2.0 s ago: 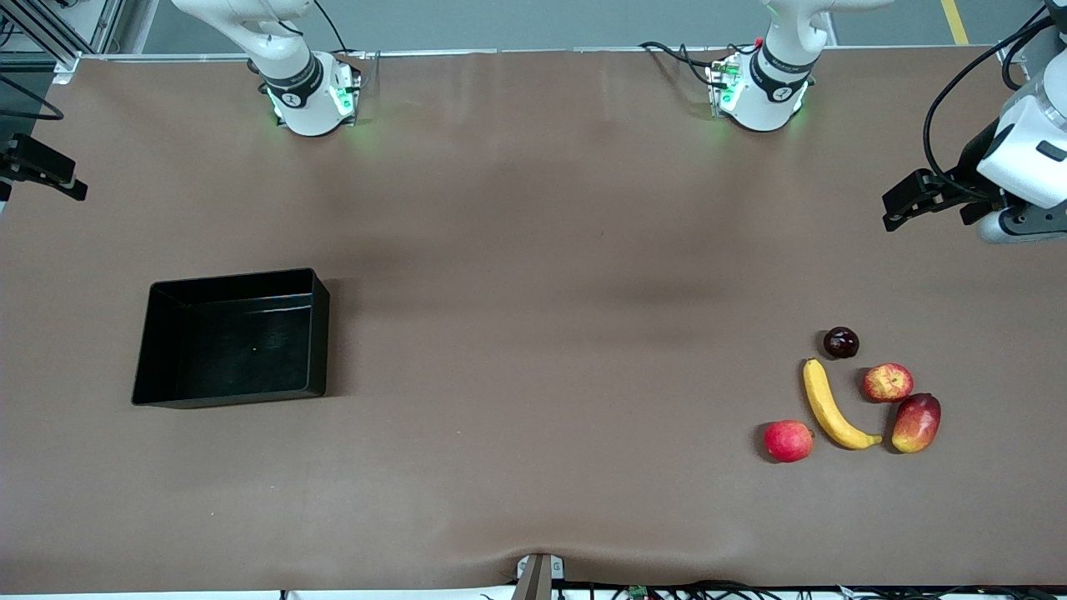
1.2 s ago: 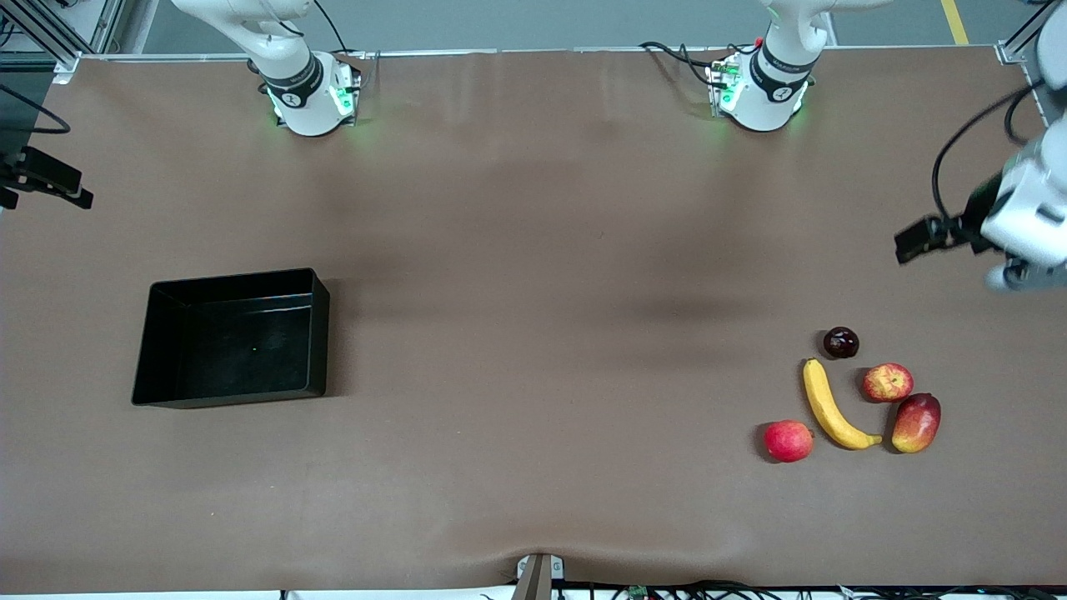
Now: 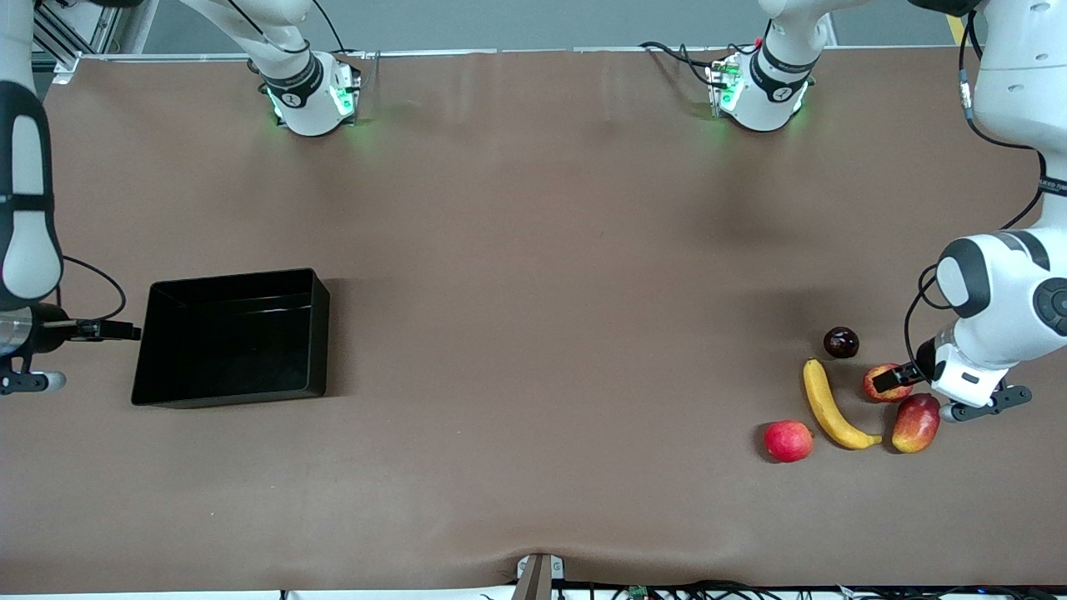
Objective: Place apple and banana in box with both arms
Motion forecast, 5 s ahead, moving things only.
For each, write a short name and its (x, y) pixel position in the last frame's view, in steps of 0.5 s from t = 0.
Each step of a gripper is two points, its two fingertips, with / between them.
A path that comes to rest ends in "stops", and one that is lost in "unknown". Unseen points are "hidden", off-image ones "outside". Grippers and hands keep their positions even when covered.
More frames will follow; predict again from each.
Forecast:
black box: (232, 338) (232, 338) (235, 337) (251, 330) (318, 324) (418, 313) (505, 303) (565, 301) (585, 303) stops
red-yellow apple: (889, 382) (889, 382) (889, 383) (889, 384) (898, 378) (902, 358) (866, 336) (802, 322) (755, 310) hidden (622, 292)
robot's left gripper: (879, 388)/(922, 375) (882, 386)/(923, 372) (878, 389)/(916, 376) (877, 391)/(904, 382) (881, 388)/(910, 379) (897, 366)/(929, 358) (851, 336)/(887, 332) (784, 324)/(821, 323) (710, 307)/(746, 305) (629, 297)/(663, 294) (598, 296)/(630, 294)
robot's right gripper: (86, 335)/(134, 334) (128, 349)/(163, 347) (150, 347)/(154, 347) (154, 336)/(157, 336) (226, 332)/(228, 331) (326, 325)/(328, 325) (422, 308)/(425, 307) (496, 300)/(498, 300) (481, 308)/(506, 310) (368, 316)/(417, 323) (212, 305)/(265, 319)

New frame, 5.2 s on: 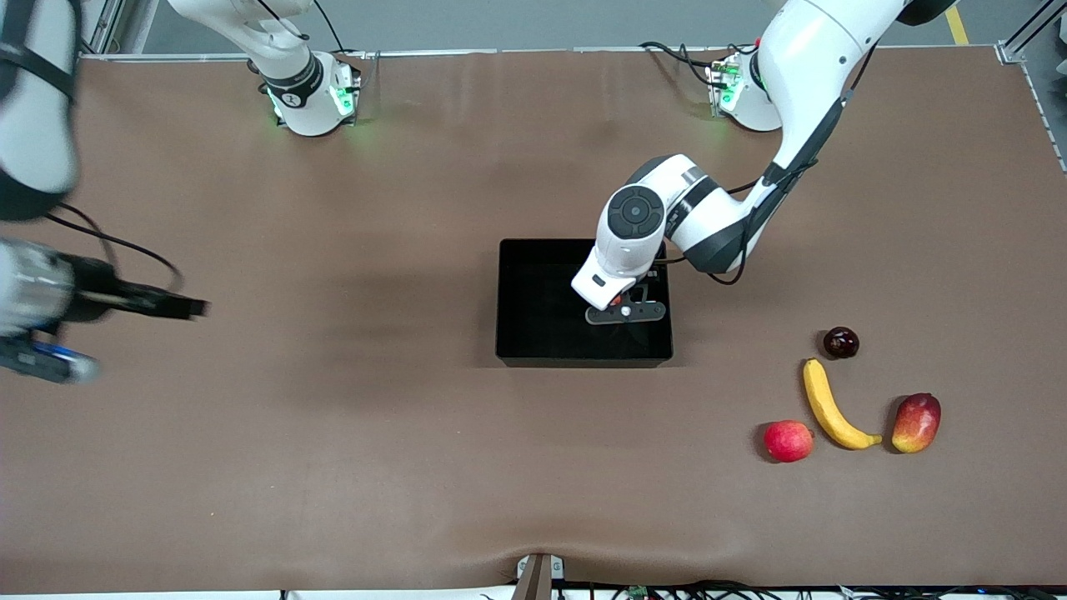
robot's left gripper: (596, 293)/(627, 291) (596, 283)/(626, 281) (589, 280)/(623, 277) (615, 302)/(664, 293) (750, 356)/(805, 351) (836, 382)/(886, 371) (863, 408)/(898, 392) (851, 427)/(879, 410) (835, 435)/(860, 419) (827, 433)/(847, 421) (834, 433)/(846, 425)
robot's right gripper: (147, 292)/(200, 307) (40, 230)/(106, 239) (18, 195)/(84, 200) (7, 193)/(77, 197) (4, 197)/(76, 201) (13, 198)/(85, 201) (12, 198)/(84, 201) (11, 197)/(83, 200) stops

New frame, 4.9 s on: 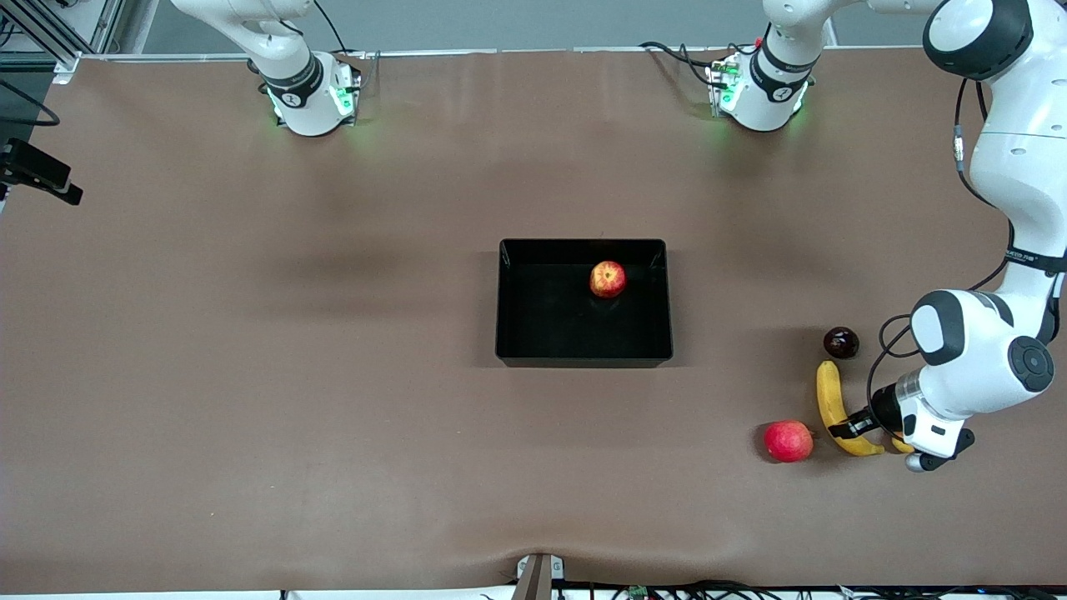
yellow banana: (840, 415) (840, 417) (852, 420) (847, 402) (724, 355) (623, 315) (572, 310) (563, 319) (558, 322) stops
robot's left gripper: (833, 433)/(846, 425) (835, 435)/(847, 427) (845, 438)/(858, 430) (835, 422)/(851, 413) (716, 380)/(734, 371) (597, 326)/(616, 320) (553, 317)/(572, 312) (546, 326)/(563, 322) (543, 331)/(561, 328) (536, 332)/(553, 329) (529, 343)/(562, 334)

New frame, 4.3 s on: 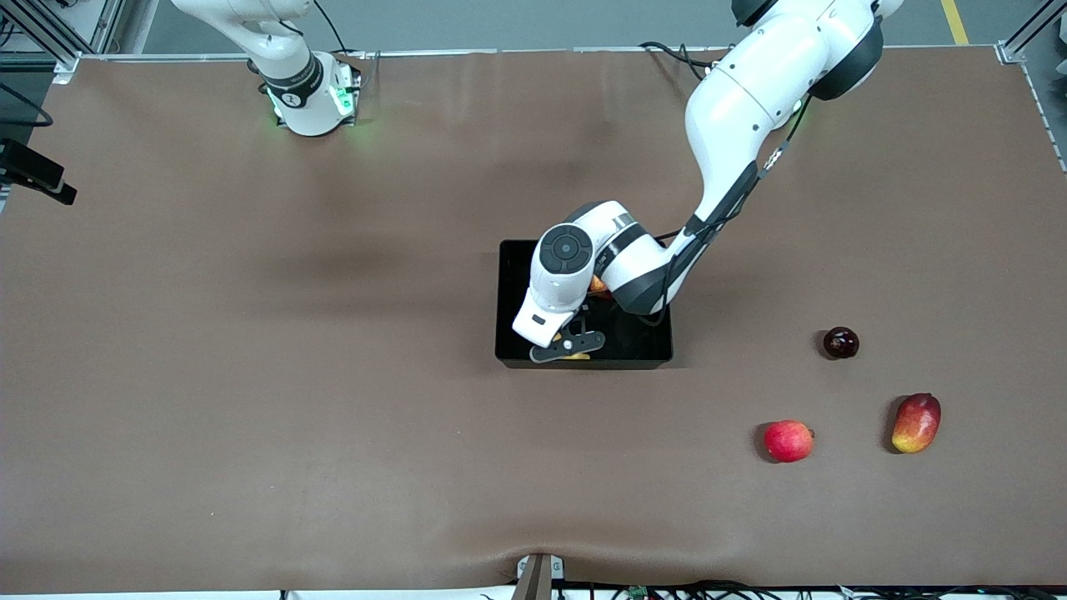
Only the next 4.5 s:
robot's left gripper: (539, 332)/(556, 328) (533, 337)/(555, 332) (543, 360)/(589, 345) (668, 353)/(722, 330) (808, 321)/(874, 302) (861, 281)/(931, 266) (898, 234)/(972, 225) (891, 207)/(963, 200) (880, 188)/(952, 183) (883, 189)/(955, 184)

